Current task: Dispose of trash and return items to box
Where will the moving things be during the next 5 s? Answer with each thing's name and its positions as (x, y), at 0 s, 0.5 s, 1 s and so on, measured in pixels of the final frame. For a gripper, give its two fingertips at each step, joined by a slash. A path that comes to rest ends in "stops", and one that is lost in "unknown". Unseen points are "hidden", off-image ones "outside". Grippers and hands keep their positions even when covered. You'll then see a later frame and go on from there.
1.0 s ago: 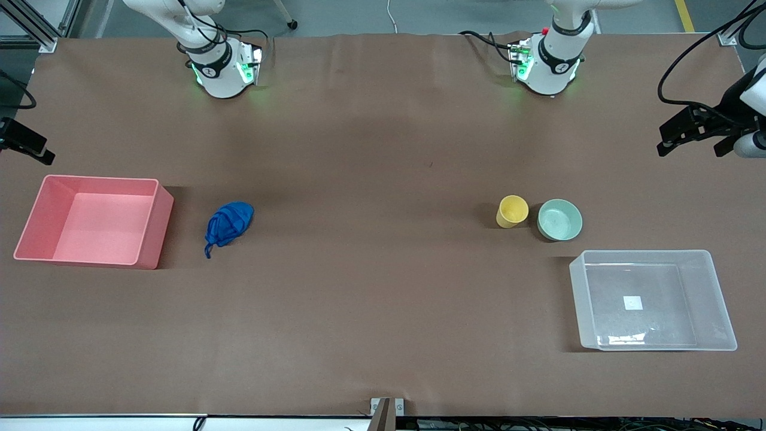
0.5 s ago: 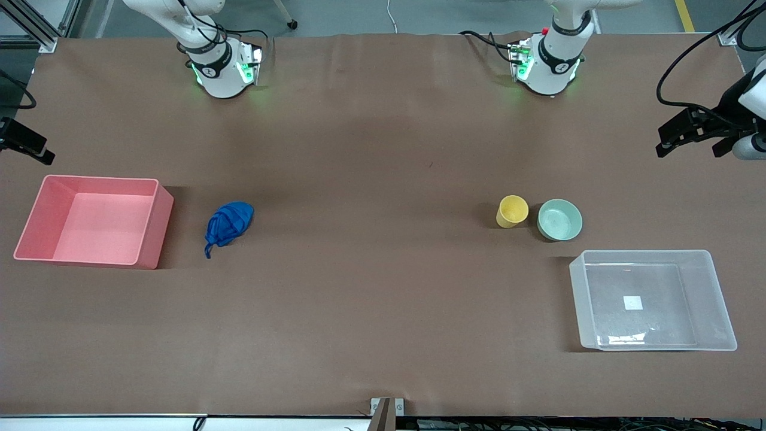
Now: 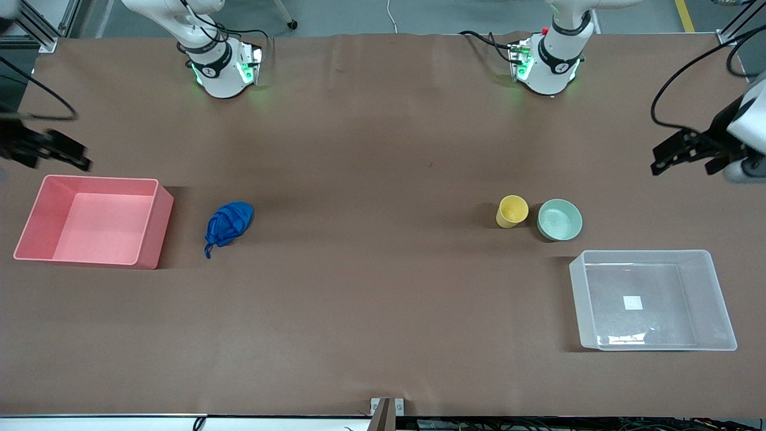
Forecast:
crumpled blue cloth: (229, 225) (229, 225) (229, 225) (228, 225) (213, 224) (177, 224) (141, 224) (125, 225) stops
green bowl: (559, 220) (559, 220) (559, 220) (559, 220) (568, 226) (591, 240) (614, 254) (624, 275) (623, 298) stops
robot's left gripper: (655, 171)/(704, 171) (609, 207)/(649, 207) (572, 221)/(605, 220) (560, 224)/(589, 223) (564, 222)/(576, 221) (582, 215)/(583, 215) (628, 238)/(629, 238) (650, 283)/(651, 283) (642, 297)/(643, 297) (650, 308)/(666, 306) (648, 264)/(691, 266)
robot's right gripper: (38, 164)/(87, 167) (159, 217)/(195, 218) (197, 228)/(228, 228) (216, 230)/(225, 230) (198, 224)/(203, 224) (70, 212)/(76, 212) (99, 222)/(103, 221) (91, 233)/(113, 232) (38, 211)/(82, 214) (6, 154)/(56, 163) outside/(37, 156)

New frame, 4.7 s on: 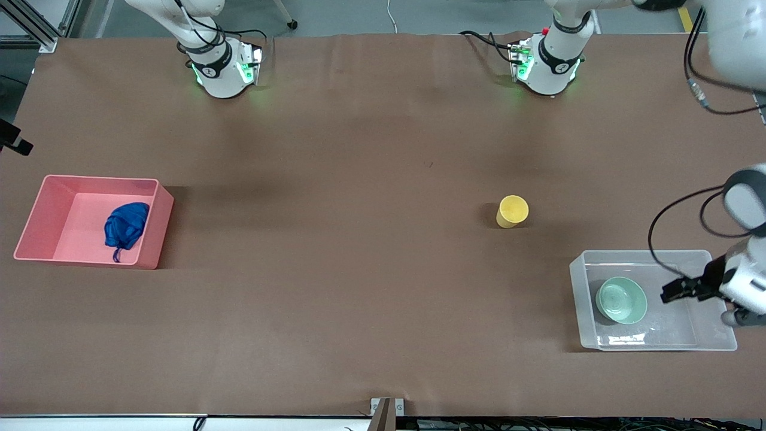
yellow cup: (512, 212) (512, 212) (512, 212) (513, 213) (517, 215) (520, 217) (565, 242) (622, 277) (633, 288) stops
robot's left gripper: (665, 300)/(695, 298) (610, 229)/(650, 234) (554, 196)/(588, 204) (523, 208)/(551, 217) (516, 211)/(528, 215) (526, 218)/(527, 219) (579, 244)/(580, 245) (642, 284)/(644, 285) (646, 291)/(648, 292) (647, 294)/(661, 296) (679, 283)/(726, 288)
robot's right gripper: outside/(29, 151) outside/(45, 157) stops

